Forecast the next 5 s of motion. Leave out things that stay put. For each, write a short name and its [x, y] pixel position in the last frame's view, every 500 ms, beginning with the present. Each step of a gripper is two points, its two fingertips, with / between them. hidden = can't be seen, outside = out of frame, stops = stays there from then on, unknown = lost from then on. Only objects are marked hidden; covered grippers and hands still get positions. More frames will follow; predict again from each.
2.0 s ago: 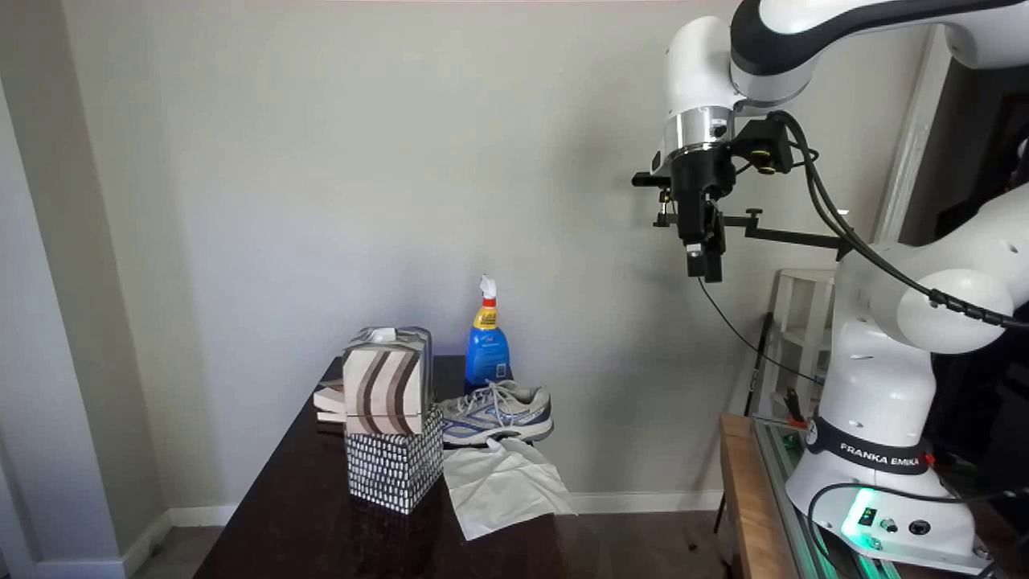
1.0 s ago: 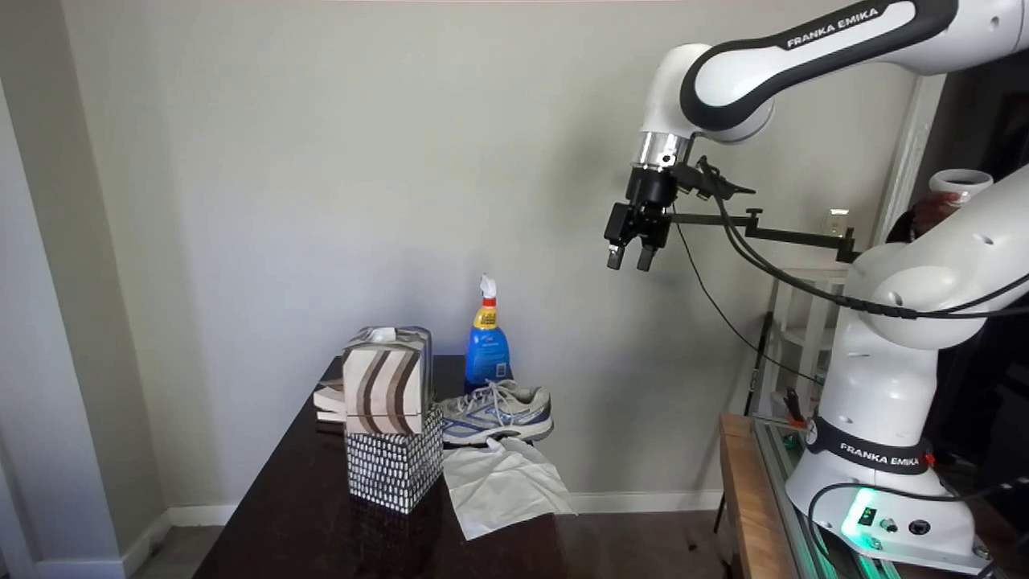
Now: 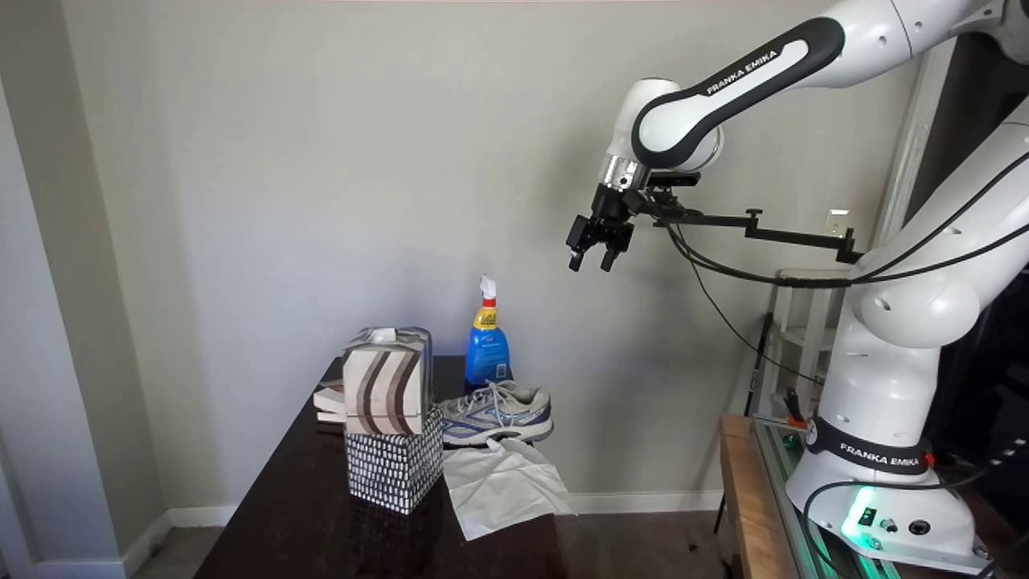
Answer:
gripper: [604, 270]/[574, 270] [599, 256]/[569, 256] [578, 256]/[548, 255] [545, 257]/[517, 257] [521, 262]/[494, 262] [513, 271]/[485, 271] [506, 276]/[475, 275] [495, 285]/[475, 285] [486, 284]/[478, 285] [475, 285]/[470, 287] [470, 288]/[468, 291]

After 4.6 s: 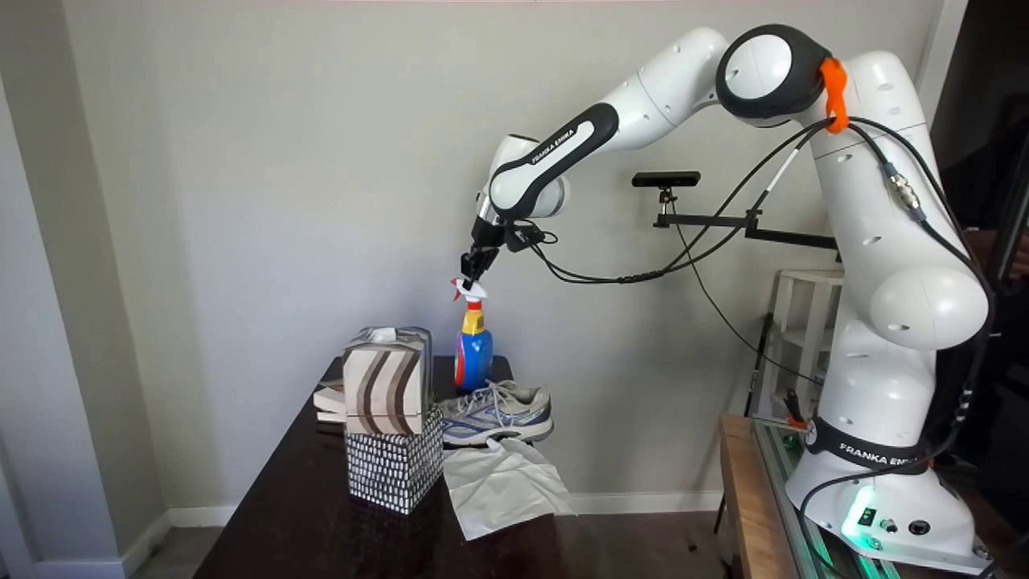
gripper: [473, 285]/[468, 288] [472, 288]/[470, 292] [482, 289]/[481, 294] [490, 283]/[485, 295] [503, 275]/[485, 285] [505, 274]/[476, 278] [504, 274]/[473, 275] [512, 275]/[477, 272] [521, 272]/[484, 267] [521, 278]/[486, 270] [515, 282]/[482, 271]

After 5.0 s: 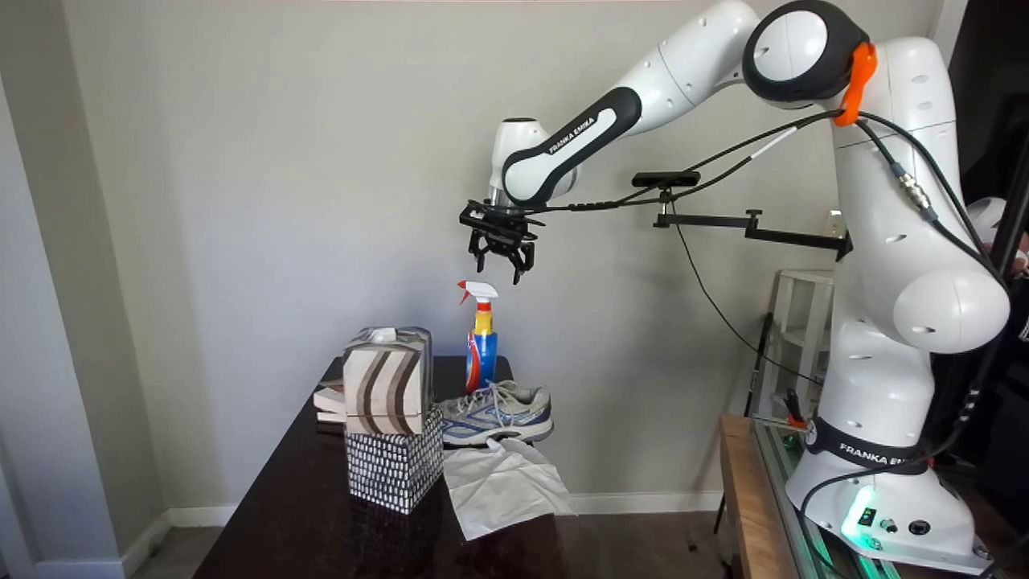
gripper: [515, 282]/[482, 271] [508, 287]/[478, 273] [507, 292]/[478, 278] [505, 294]/[477, 280] [505, 297]/[476, 282] [499, 299]/[477, 288] [494, 298]/[476, 289] [492, 298]/[475, 291] [495, 296]/[482, 293] [502, 293]/[479, 288] [506, 289]/[471, 281]

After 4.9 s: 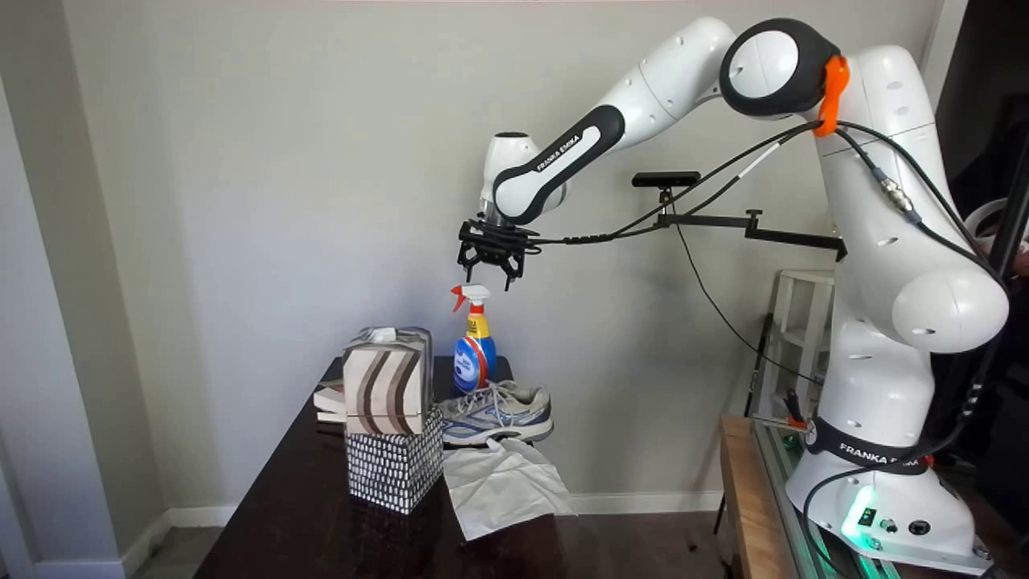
gripper: [506, 288]/[471, 280] [502, 293]/[466, 286] [492, 298]/[470, 293] [486, 297]/[472, 294] [484, 295]/[470, 293] [483, 292]/[462, 289] [485, 280]/[450, 275] [490, 272]/[455, 268] [498, 268]/[466, 265] [502, 269]/[470, 269] [508, 287]/[478, 293]

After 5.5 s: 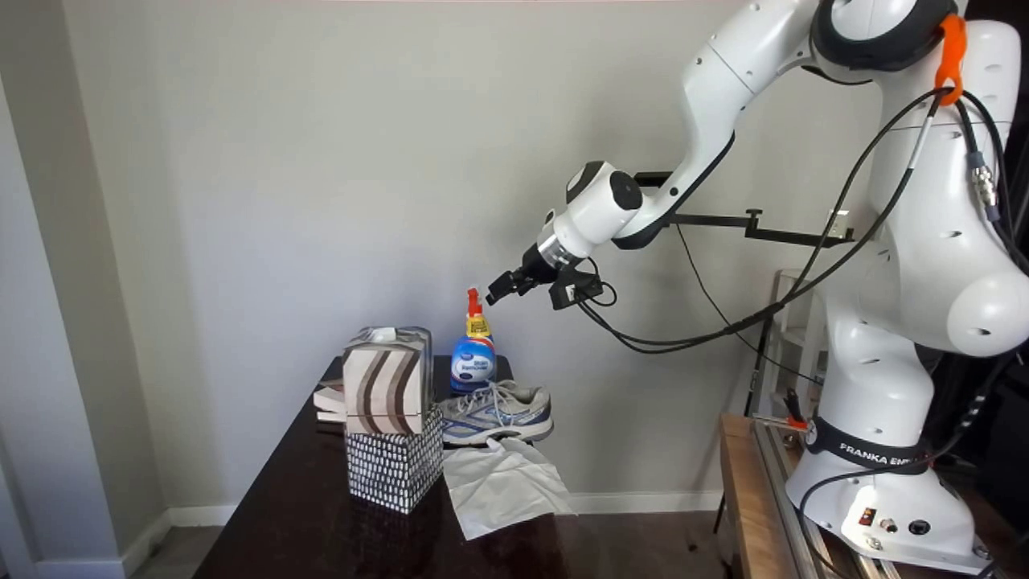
gripper: [517, 294]/[490, 302] [527, 293]/[500, 301] [527, 292]/[500, 299] [513, 296]/[486, 304] [496, 302]/[469, 312] [505, 302]/[478, 312] [492, 300]/[464, 310] [496, 301]/[469, 312] [491, 299]/[464, 310] stops

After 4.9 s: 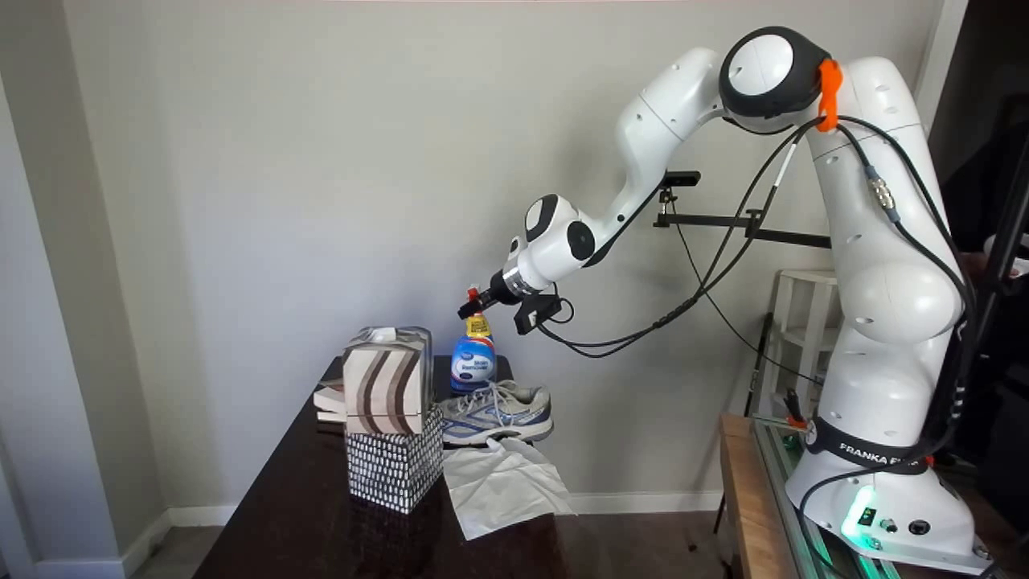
gripper: [486, 303]/[462, 316] [487, 308]/[467, 319] [497, 307]/[473, 320] [490, 304]/[465, 317] [479, 305]/[463, 314] [485, 314]/[482, 315] [492, 324]/[491, 325] [500, 321]/[485, 323] [510, 307]/[478, 314] [514, 301]/[480, 309] [508, 302]/[490, 307]

